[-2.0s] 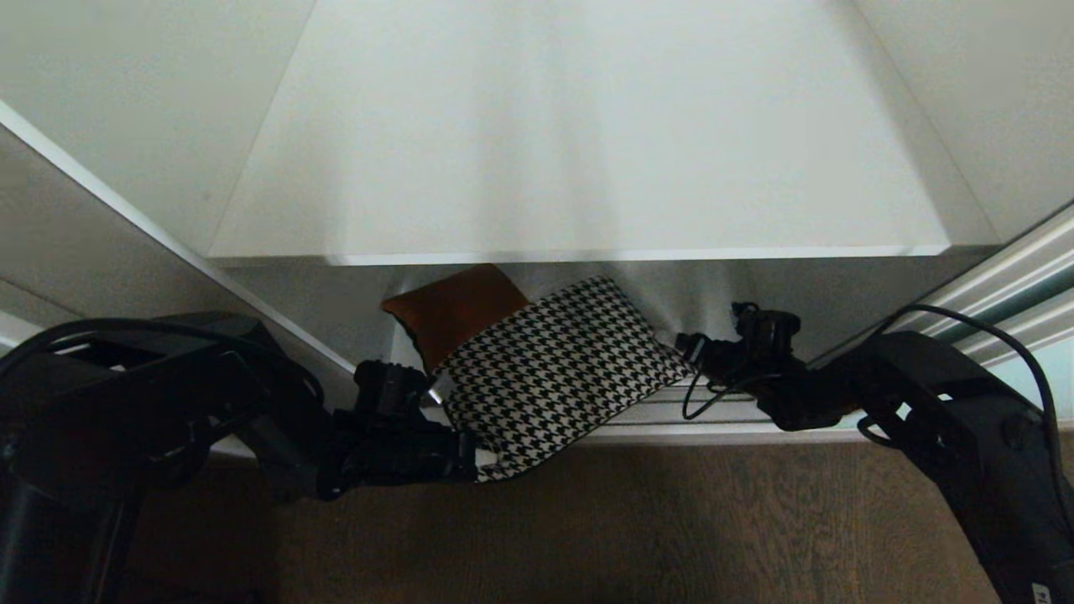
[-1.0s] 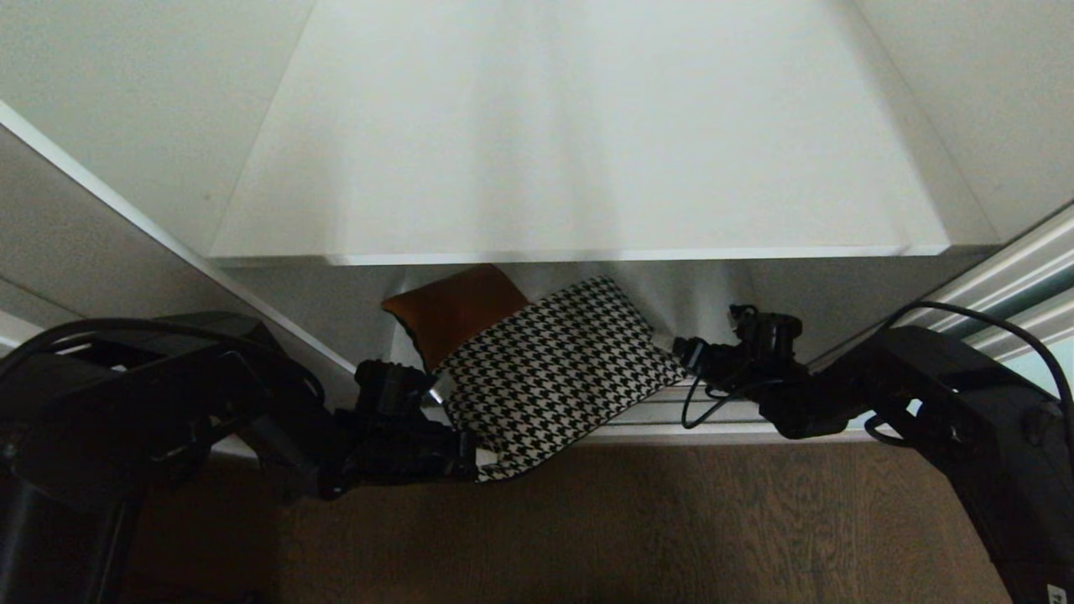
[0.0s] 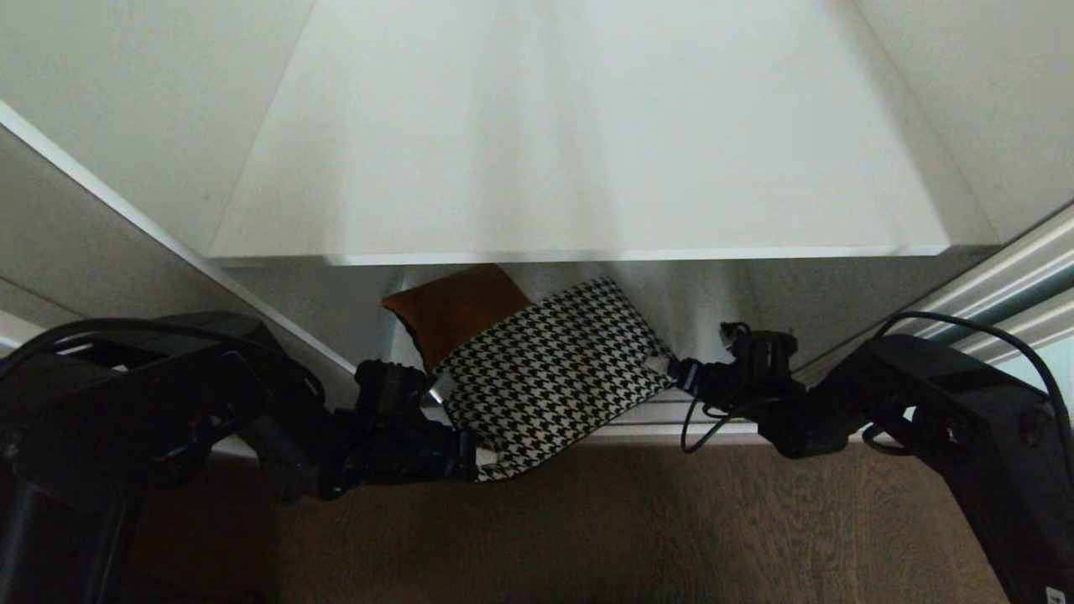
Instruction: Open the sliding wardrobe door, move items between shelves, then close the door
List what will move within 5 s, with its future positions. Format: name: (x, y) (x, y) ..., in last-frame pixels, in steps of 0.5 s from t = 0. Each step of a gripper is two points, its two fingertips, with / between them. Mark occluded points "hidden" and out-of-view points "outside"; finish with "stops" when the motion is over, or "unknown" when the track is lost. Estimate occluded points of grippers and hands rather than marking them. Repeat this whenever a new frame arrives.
houndstooth patchwork cushion: (529, 362) (529, 362) (530, 362) (531, 363) (544, 365) (558, 368) (571, 369) (583, 369) (589, 372) (589, 378) (589, 382)
robot's left gripper: (492, 453)/(493, 453) (492, 454)/(493, 454) (492, 455)/(493, 455) (492, 454)/(493, 454) (491, 446)/(492, 446) (491, 451)/(492, 451) (496, 449)/(497, 449) (502, 436)/(503, 436) (502, 429)/(503, 429) (496, 417)/(497, 417) (494, 415)/(495, 415)
robot's right gripper: (645, 359)/(678, 379) (648, 362)/(668, 374) (657, 366)/(661, 368) (661, 372)/(664, 374) (662, 390)/(666, 392) (665, 399)/(670, 401) (681, 401)/(686, 402) (679, 403)/(683, 404) (681, 420)/(686, 421) (681, 436)/(685, 437) (679, 436)/(683, 437)

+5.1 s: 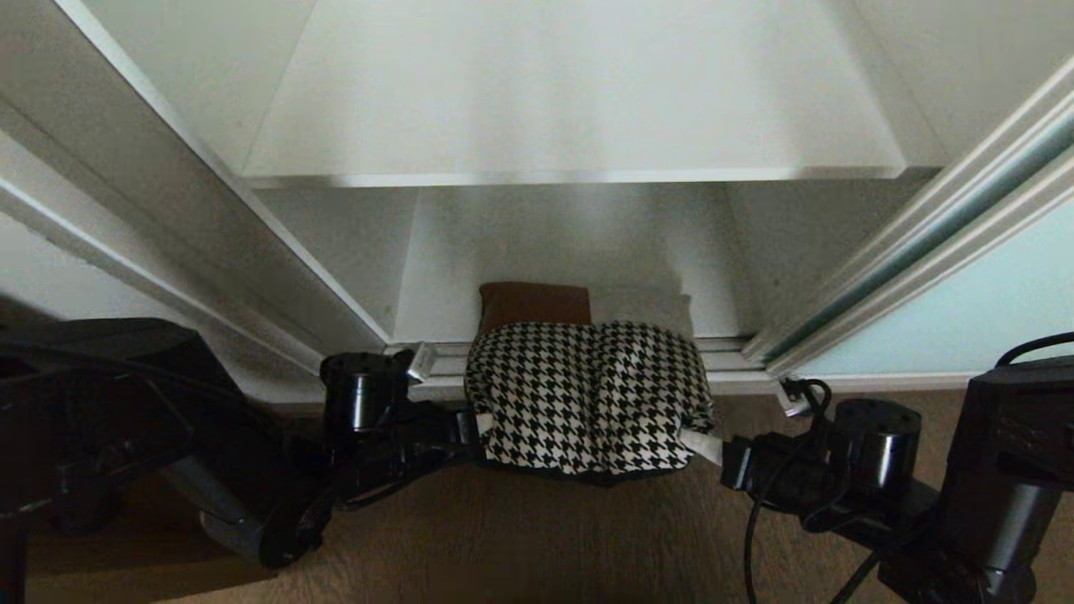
houndstooth patchwork cushion: (589, 383) (589, 388) (590, 396) (592, 406) (594, 411) (597, 403) (594, 411) (593, 416) (594, 415) (603, 418) (606, 418)
robot's left gripper: (494, 415)/(495, 415) (491, 412)/(492, 412) (482, 394)/(483, 394) (475, 380)/(475, 380) (466, 378)/(467, 378) (465, 365)/(466, 365) (461, 381)/(462, 381) (458, 371)/(458, 371) (460, 364)/(461, 364) stops
robot's right gripper: (679, 437)/(683, 437) (678, 437)/(683, 438) (684, 426)/(688, 427) (693, 419)/(697, 420) (707, 412)/(710, 412) (717, 404)/(720, 403) (712, 410)/(715, 409) (713, 412)/(716, 411) (716, 407)/(719, 406) (728, 391)/(731, 391) (732, 387)/(734, 387)

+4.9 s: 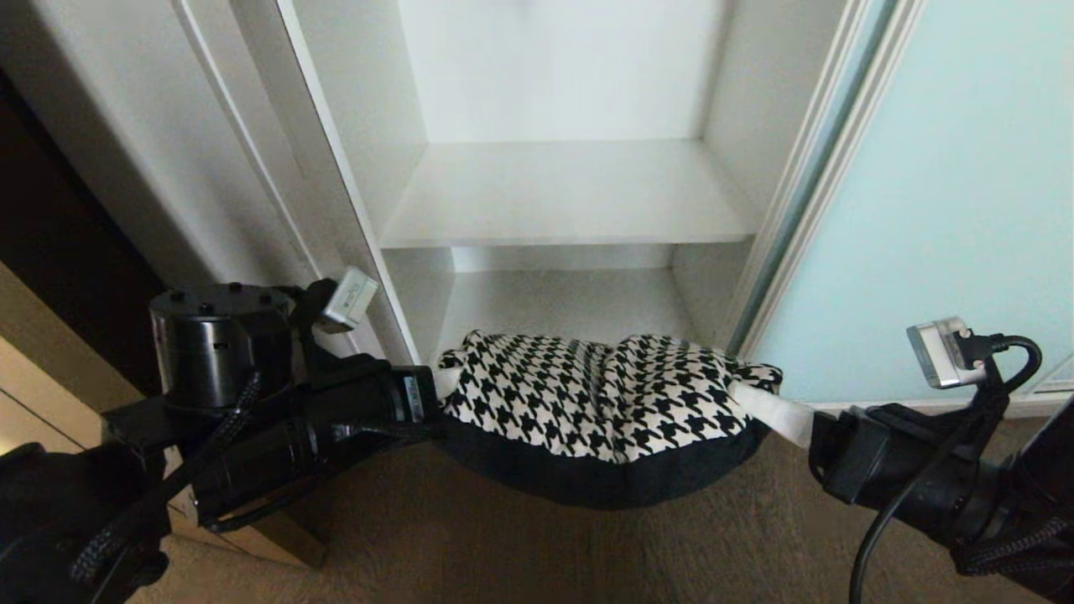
houndstooth patchwork cushion: (606, 418) (606, 422) (606, 428) (606, 433) (606, 440) (603, 443) (602, 445) (607, 438) (613, 414) (618, 380) (611, 338)
robot's left gripper: (465, 366)/(466, 366) (462, 360)/(463, 360) (462, 361)/(463, 361) (462, 361)/(463, 361) (462, 363)/(463, 363) (461, 367)/(462, 367) (460, 367)/(461, 367) (457, 363)/(458, 363) (453, 345)/(454, 345) (452, 319)/(453, 319) (445, 292)/(446, 292)
robot's right gripper: (732, 387)/(734, 386) (731, 389)/(734, 388) (730, 388)/(732, 388) (729, 389)/(732, 389) (728, 391)/(730, 390) (724, 393)/(727, 392) (724, 394)/(727, 393) (736, 379)/(738, 379) (748, 348)/(750, 348) (756, 279)/(758, 281) (738, 230)/(740, 233)

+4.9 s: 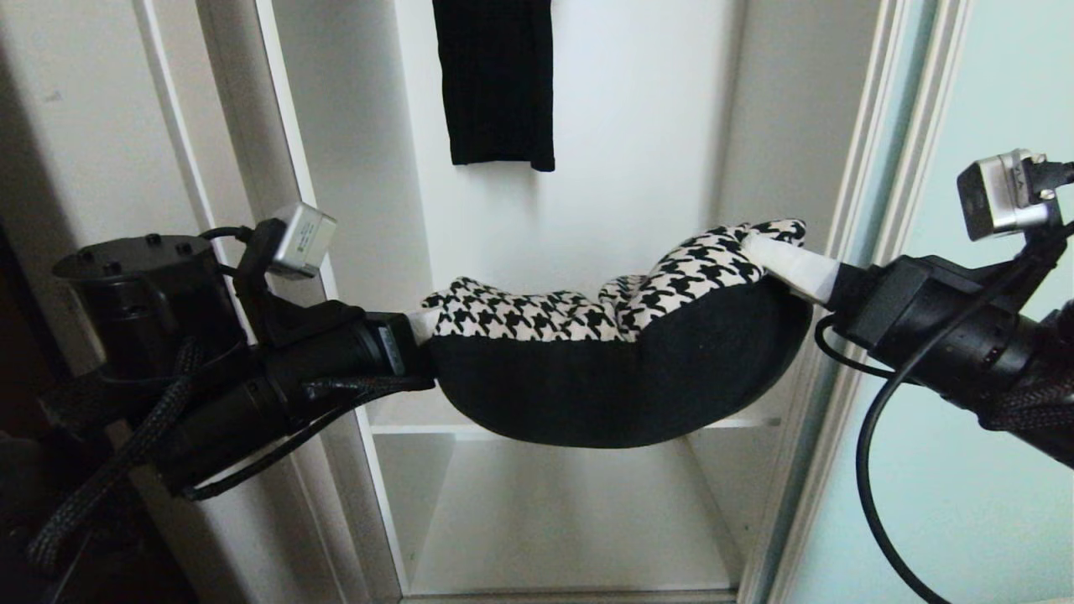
houndstooth patchwork cushion: (618, 346) (594, 319) (589, 324) (586, 332) (582, 345) (567, 344) stops
robot's left gripper: (447, 302)/(448, 302) (455, 263)/(456, 262) (471, 269)/(472, 269) (482, 303)/(482, 303) (481, 360)/(482, 360) (455, 354)/(456, 354) (440, 362)/(454, 360) (431, 358)/(469, 352) (436, 365)/(483, 359) (455, 380)/(504, 378) (466, 392)/(515, 392)
robot's right gripper: (749, 235)/(750, 238) (703, 230)/(706, 232) (673, 256)/(676, 258) (674, 280)/(677, 282) (669, 319)/(673, 321) (666, 344)/(669, 346) (665, 352)/(669, 353) (667, 351)/(671, 353) (661, 341)/(679, 350) (654, 344)/(683, 355) (655, 355)/(689, 367)

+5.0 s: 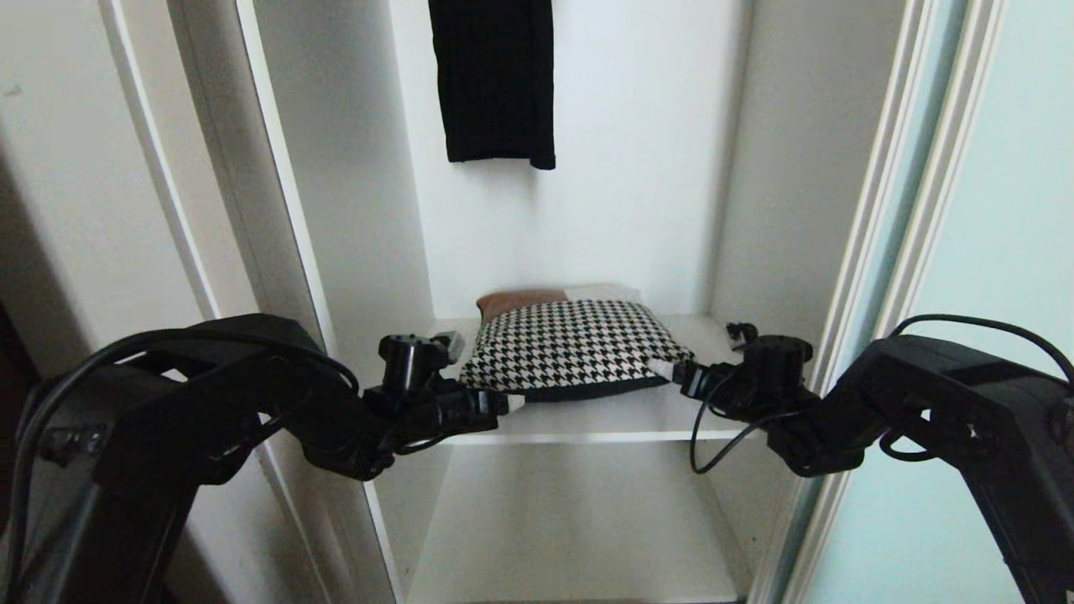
robot's left gripper: (466, 392)/(515, 392) (465, 390)/(515, 389) (466, 391)/(515, 390) (465, 392)/(515, 391) (466, 395)/(515, 394) (466, 395)/(515, 395) (462, 387)/(512, 386) (455, 367)/(494, 367) (419, 337)/(420, 337) (271, 362)/(273, 363) (98, 435)/(101, 434)
robot's right gripper: (655, 355)/(689, 367) (677, 356)/(690, 359) (690, 365)/(691, 366) (699, 365)/(700, 365) (703, 371)/(704, 371) (693, 366)/(714, 371) (702, 372)/(738, 374) (731, 391)/(764, 394) (777, 419)/(778, 419) (830, 483)/(831, 483) (889, 517)/(890, 516)

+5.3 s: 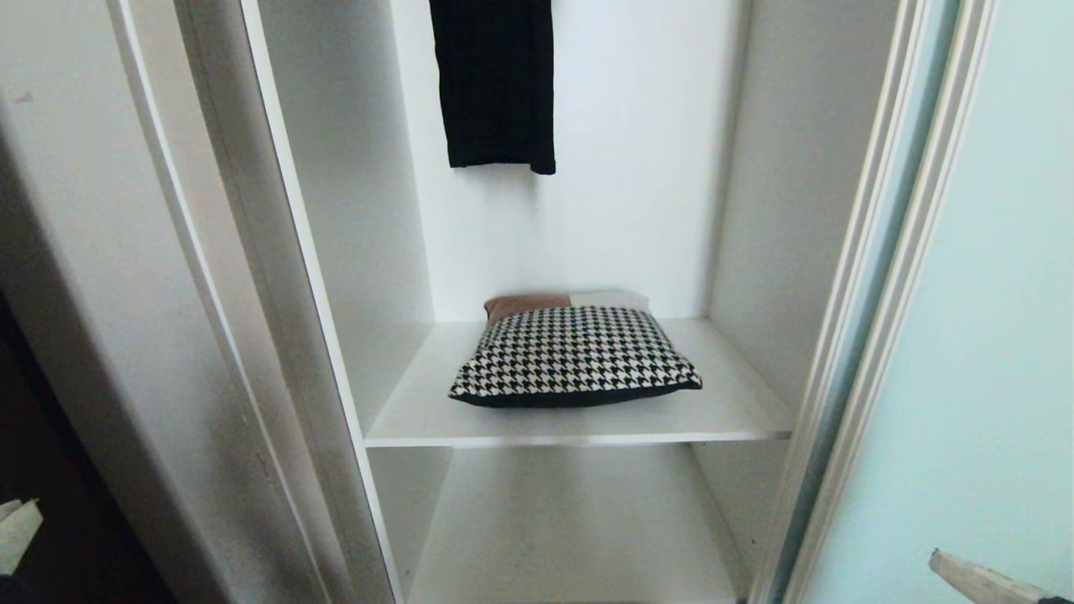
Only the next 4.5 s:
robot's left gripper: (32, 494)/(35, 494) outside outside outside outside stops
robot's right gripper: (939, 541)/(939, 541) outside outside outside outside outside outside outside stops

